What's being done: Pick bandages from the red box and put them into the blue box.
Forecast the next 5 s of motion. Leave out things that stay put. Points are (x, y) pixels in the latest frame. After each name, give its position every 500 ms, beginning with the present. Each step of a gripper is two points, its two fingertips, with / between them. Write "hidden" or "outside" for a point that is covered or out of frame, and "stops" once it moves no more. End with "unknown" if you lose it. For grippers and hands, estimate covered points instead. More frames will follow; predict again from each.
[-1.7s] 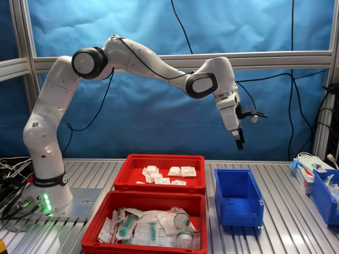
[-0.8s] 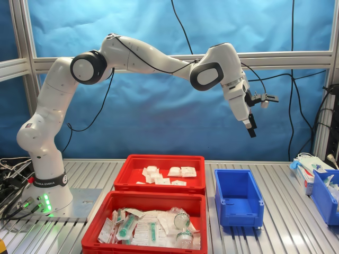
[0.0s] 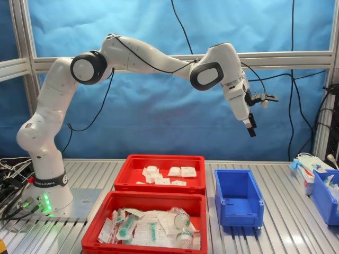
gripper: (251, 131)/(252, 124) (251, 131)/(252, 124) (251, 131)/(252, 124) (251, 131)/(252, 124) (251, 131)/(252, 124) (246, 134)/(248, 127) (242, 133)/(243, 126) (224, 141)/(224, 135) (201, 142)/(201, 136) (189, 151)/(189, 144) (186, 158)/(187, 150)

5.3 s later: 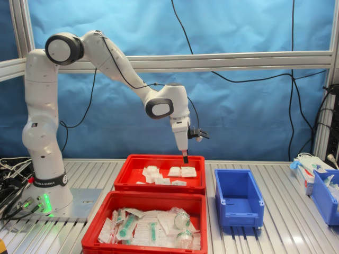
gripper: (186, 159)/(187, 152) (186, 163)/(186, 155) (185, 162)/(185, 154) (184, 165)/(183, 157) (183, 166)/(182, 158) (183, 166)/(182, 158) (182, 171)/(181, 163) (181, 174)/(181, 166) (181, 177)/(180, 169) (181, 181)/(181, 173) (181, 182)/(180, 174)

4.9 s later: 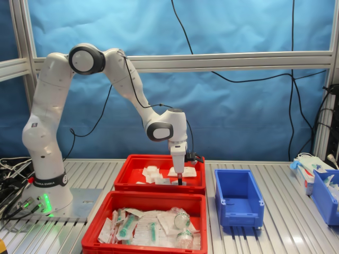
white packaged bandage: (179, 186) (179, 185) (179, 184) (180, 184) (181, 184) (182, 184) (185, 183) (188, 183) stops
gripper: (181, 181)/(181, 173) (178, 185)/(178, 177) (177, 186)/(177, 178) (175, 190)/(175, 181) (176, 189)/(175, 181) (176, 189)/(175, 182) (175, 187)/(175, 183) stops

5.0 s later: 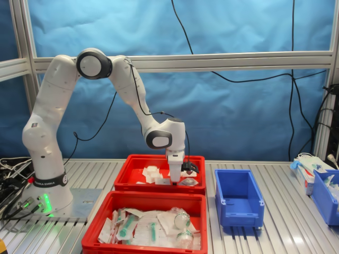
gripper: (175, 186)/(175, 185) (176, 187)/(175, 184) (176, 190)/(176, 183) (178, 192)/(178, 183) (178, 190)/(178, 182) (181, 187)/(182, 179) (186, 185)/(186, 177) (191, 184)/(191, 176) (191, 186)/(191, 178) (190, 184)/(190, 176) (189, 182)/(188, 175)

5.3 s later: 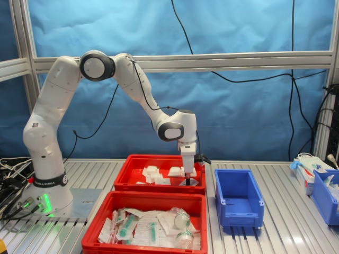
white packaged bandage: (189, 183) (189, 183) (189, 183) (189, 184) (189, 184) (189, 185) (190, 185) (190, 185) (191, 185) (191, 185) (194, 170)
gripper: (189, 181)/(187, 174) (188, 183)/(187, 175) (186, 188)/(185, 180) (188, 188)/(187, 180) (190, 188)/(189, 180) (190, 189)/(189, 181) (190, 189)/(190, 183) (190, 187)/(190, 184) (190, 186)/(190, 185) (190, 186)/(190, 185) (192, 172)/(192, 171)

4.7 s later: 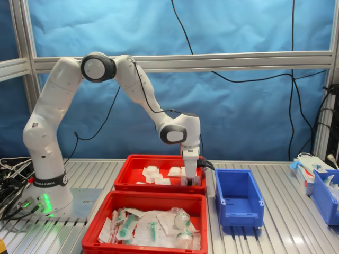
white packaged bandage: (191, 183) (195, 161) (213, 137) (228, 136) (234, 146) (233, 155) (235, 154) (235, 164) (235, 207) (235, 211) (235, 212)
gripper: (190, 184)/(190, 183) (195, 162)/(195, 161) (212, 138)/(212, 137) (228, 132)/(228, 132) (233, 148)/(233, 147) (232, 156)/(232, 155) (233, 155)/(233, 154) (235, 153)/(235, 152) (235, 154)/(235, 151) stops

